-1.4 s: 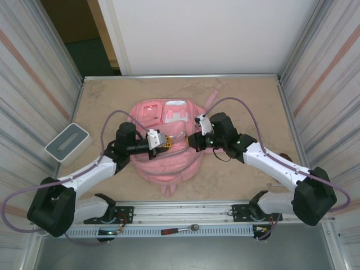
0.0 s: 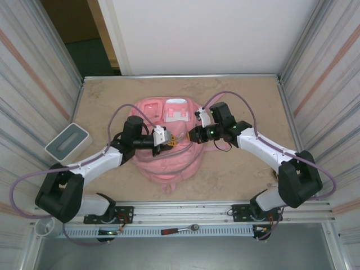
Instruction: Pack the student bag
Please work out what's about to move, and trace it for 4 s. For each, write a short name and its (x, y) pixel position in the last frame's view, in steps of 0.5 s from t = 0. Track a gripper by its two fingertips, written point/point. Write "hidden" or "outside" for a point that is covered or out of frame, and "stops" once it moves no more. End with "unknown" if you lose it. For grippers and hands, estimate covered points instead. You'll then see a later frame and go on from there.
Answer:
pink backpack: (168, 140) (177, 140) stops
robot's left gripper: (177, 142)/(177, 144) (191, 143)/(191, 145) (183, 126)/(188, 144) (113, 122)/(132, 125) (110, 131)/(129, 132) (109, 126)/(128, 127) stops
robot's right gripper: (189, 136)/(189, 135) (217, 122)/(226, 122) (233, 123)/(254, 126) (253, 125)/(274, 131) (242, 124)/(261, 126) stops

